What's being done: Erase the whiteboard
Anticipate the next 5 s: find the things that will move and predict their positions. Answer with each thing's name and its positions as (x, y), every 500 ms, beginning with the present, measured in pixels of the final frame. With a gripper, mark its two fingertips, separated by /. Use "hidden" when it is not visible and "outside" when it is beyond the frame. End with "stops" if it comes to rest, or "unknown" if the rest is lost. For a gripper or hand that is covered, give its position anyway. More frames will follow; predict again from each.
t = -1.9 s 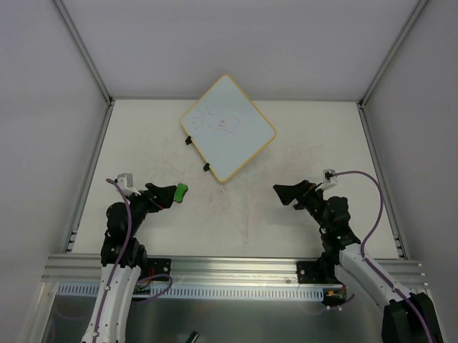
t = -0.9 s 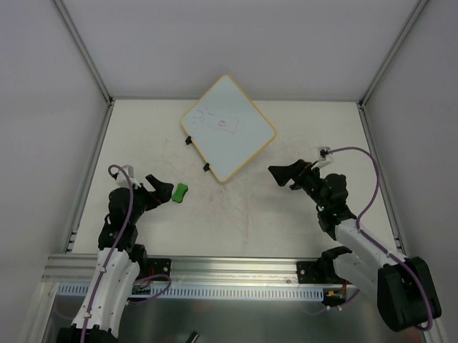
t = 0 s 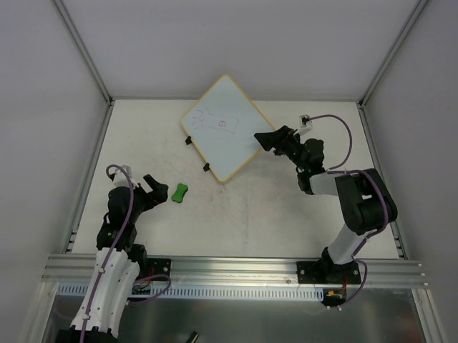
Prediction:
left gripper: (168, 186)/(166, 200) (169, 188)/(167, 199) (174, 182)/(170, 190) (188, 183)/(175, 189) (189, 186)/(175, 191) (188, 190)/(173, 193) stops
right gripper: (254, 134)/(266, 151) (258, 131)/(270, 146) (258, 131)/(270, 146) (258, 132)/(269, 144) (256, 134)/(264, 143) (255, 134)/(260, 140) stops

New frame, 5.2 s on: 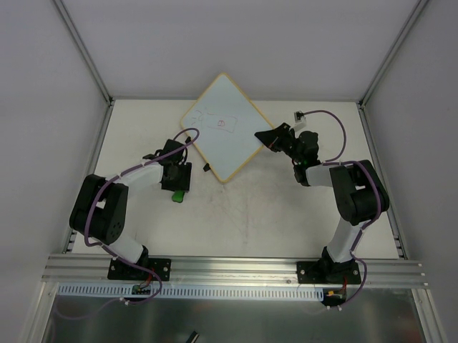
green bone-shaped eraser: (180, 193) (180, 193) (180, 193) (180, 193) (184, 173) (191, 138) (196, 109) (207, 109) (215, 108) (216, 108) (195, 116)
left gripper: (189, 191)/(171, 191) (186, 190)/(175, 190) (189, 191)/(170, 192) (186, 191)/(173, 192) (189, 172)/(179, 173) (194, 137)/(186, 139) (198, 106)/(191, 110) (208, 106)/(202, 110) (217, 108)/(210, 111) (218, 109)/(211, 112) (197, 114)/(190, 119)

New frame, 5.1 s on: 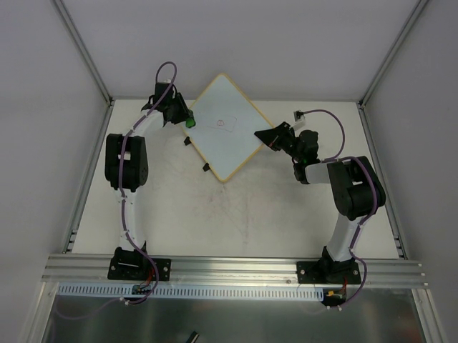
green bone-shaped eraser: (190, 119) (196, 114) (215, 106) (208, 108) (194, 113) (202, 110) (227, 102) (227, 106) (203, 117) (191, 124) (206, 124)
left gripper: (191, 116)/(185, 121) (197, 112)/(191, 117) (217, 105)/(209, 109) (210, 107)/(203, 110) (195, 110)/(189, 115) (203, 109)/(197, 113) (229, 103)/(221, 106) (230, 106)/(221, 109) (205, 115)/(198, 120) (192, 122)/(186, 127) (208, 122)/(201, 127)

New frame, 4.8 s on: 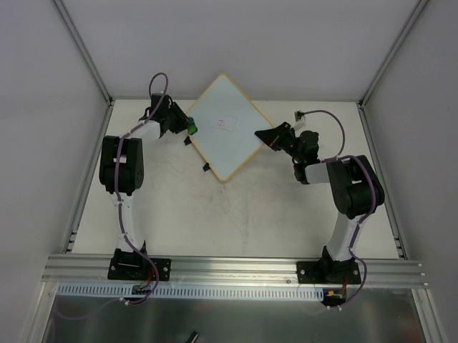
green bone-shaped eraser: (191, 126) (223, 122) (212, 124) (207, 125) (224, 125) (233, 125) (215, 124) (203, 123) (199, 127) (187, 140) (175, 163)
left gripper: (192, 124)/(186, 129) (225, 120)/(218, 125) (214, 122)/(207, 127) (209, 123)/(202, 128) (226, 125)/(218, 129) (236, 126)/(228, 129) (217, 122)/(210, 127) (205, 120)/(198, 125) (201, 124)/(194, 129) (188, 139)/(181, 144) (177, 162)/(170, 168)

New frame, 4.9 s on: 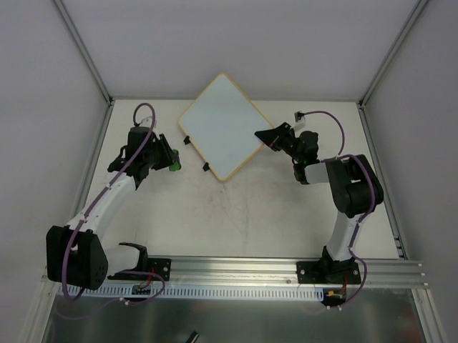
green bone-shaped eraser: (175, 160) (178, 174) (195, 144) (193, 141) (197, 142) (201, 143) (194, 146) (186, 148) (178, 151) (183, 158) (191, 151)
left gripper: (176, 160)/(169, 166) (180, 171)/(172, 176) (196, 141)/(189, 146) (195, 138)/(188, 146) (199, 139)/(191, 145) (203, 140)/(196, 145) (196, 143)/(189, 148) (188, 145)/(181, 150) (179, 147)/(172, 153) (185, 154)/(178, 160) (195, 149)/(186, 153)

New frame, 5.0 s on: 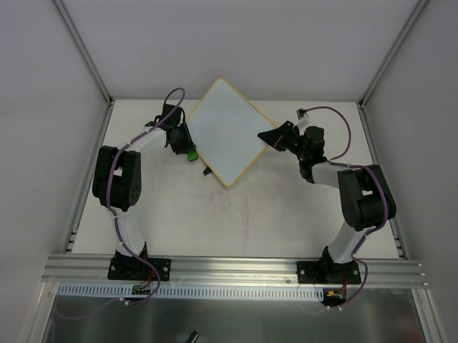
green bone-shaped eraser: (191, 152) (191, 151) (193, 154) (194, 157) (186, 156) (175, 161) (174, 174) stops
left gripper: (195, 149)/(186, 153) (195, 148)/(186, 152) (197, 151)/(188, 154) (199, 154)/(189, 156) (190, 153)/(181, 156) (178, 158)/(170, 162) (179, 171)/(167, 175) (182, 171)/(162, 177) (182, 170)/(159, 178) (182, 169)/(161, 177) (181, 168)/(164, 176)
right gripper: (257, 134)/(261, 139) (258, 134)/(262, 139) (258, 134)/(262, 139) (258, 134)/(262, 139) (258, 134)/(262, 139) (257, 134)/(261, 139) (255, 133)/(260, 138) (254, 133)/(258, 138) (253, 133)/(258, 140) (249, 135)/(259, 144) (245, 137)/(259, 149)

